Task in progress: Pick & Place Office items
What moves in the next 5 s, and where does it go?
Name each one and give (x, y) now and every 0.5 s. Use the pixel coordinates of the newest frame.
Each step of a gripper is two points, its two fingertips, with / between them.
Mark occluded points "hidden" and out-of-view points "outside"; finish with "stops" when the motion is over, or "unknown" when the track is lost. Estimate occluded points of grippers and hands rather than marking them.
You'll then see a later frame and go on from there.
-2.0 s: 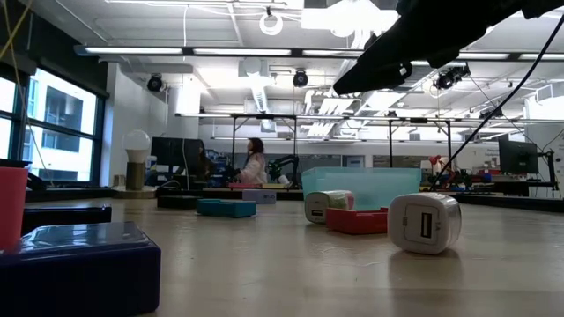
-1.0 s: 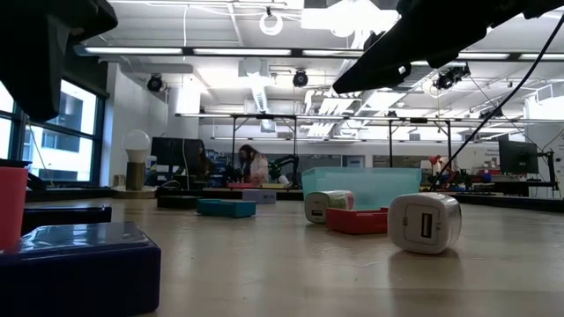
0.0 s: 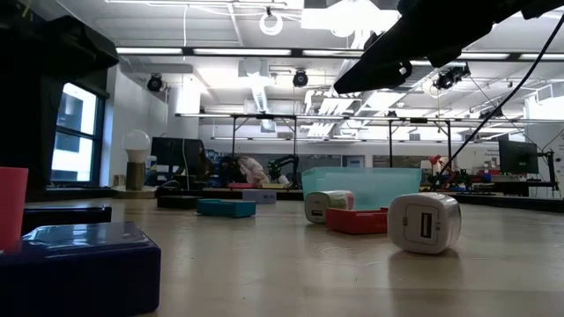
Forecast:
pink box: (9, 210) (39, 129) (70, 48) (169, 20) (315, 27) (339, 17) (342, 18) (353, 44) (365, 73) (374, 109) (357, 145)
robot's left gripper: (34, 188)/outside (12, 215)/outside (23, 141)/outside (253, 9)/outside (312, 31)/(327, 12) (337, 22)/outside (339, 24)/(356, 2) (339, 27)/(357, 4) (336, 22)/outside outside outside
robot's right gripper: (362, 66)/(337, 90) (362, 65)/(337, 89) (381, 51)/(344, 87) (366, 5)/(330, 55) (344, 29)/(323, 64) (344, 27)/(322, 61) (344, 30)/(324, 57) (341, 37)/(329, 53) (366, 110)/(363, 117) (374, 122)/(379, 126) (354, 152)/(362, 156)

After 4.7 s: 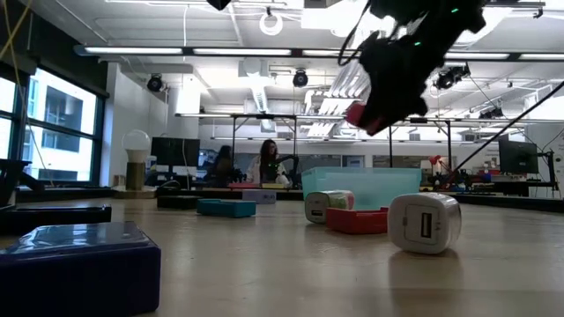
pink box: (362, 117) (354, 164) (349, 191) hidden hidden hidden hidden hidden hidden hidden hidden
robot's left gripper: outside (323, 1)/outside (304, 0)/outside (297, 2)/outside (283, 11)/outside outside outside outside (294, 19)/outside (294, 17)/outside (285, 7)/outside
robot's right gripper: (361, 128)/(367, 134) (343, 165)/(351, 168) (334, 186)/(347, 189) (331, 162)/(350, 168) (372, 87)/(384, 105) (461, 68)/(442, 92) (433, 107)/(407, 111) (427, 126)/(387, 126) (412, 199)/(374, 183) (409, 238)/(368, 215) (399, 234)/(365, 223)

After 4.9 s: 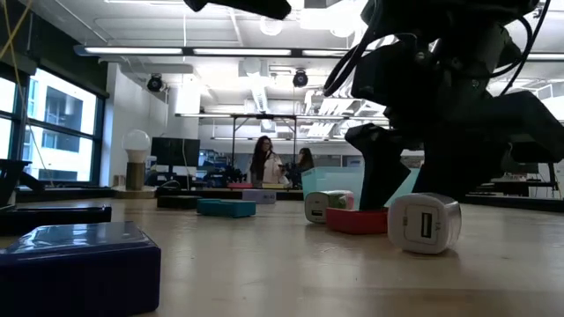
shallow red tray: (363, 220) (362, 220) (364, 194) (352, 84) (369, 16) hidden hidden hidden hidden hidden hidden
robot's left gripper: (288, 12)/outside outside outside outside outside (289, 8)/outside outside outside outside outside outside
robot's right gripper: (399, 234)/(364, 222) (392, 231)/(372, 225) (402, 222)/(381, 217) (372, 89)/(356, 94) (384, 19)/(359, 32) outside outside outside outside outside outside

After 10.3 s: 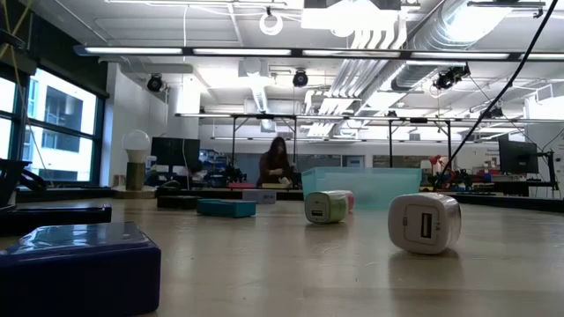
robot's left gripper: outside outside (84, 44)/(97, 7) (175, 20)/outside (227, 59)/(229, 24) (243, 63)/(251, 14) (298, 146)/(324, 136) (305, 172)/(336, 167) (309, 180)/(343, 180) (308, 197)/(341, 201) (309, 204)/(342, 209)

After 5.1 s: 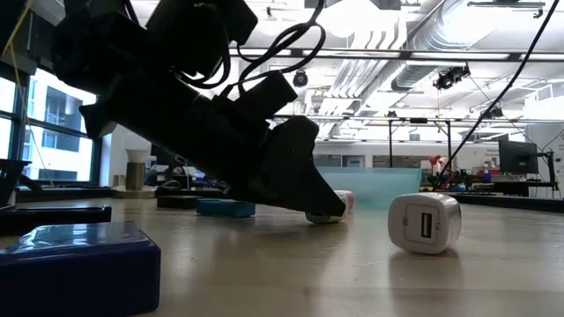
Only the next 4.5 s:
green USB charger: (326, 207) (331, 206) (328, 130) (324, 54) hidden hidden hidden hidden hidden hidden
robot's left gripper: (309, 206)/(339, 211) (318, 214)/(329, 216) (322, 188)/(334, 188) (316, 65)/(327, 55) outside outside outside outside outside outside

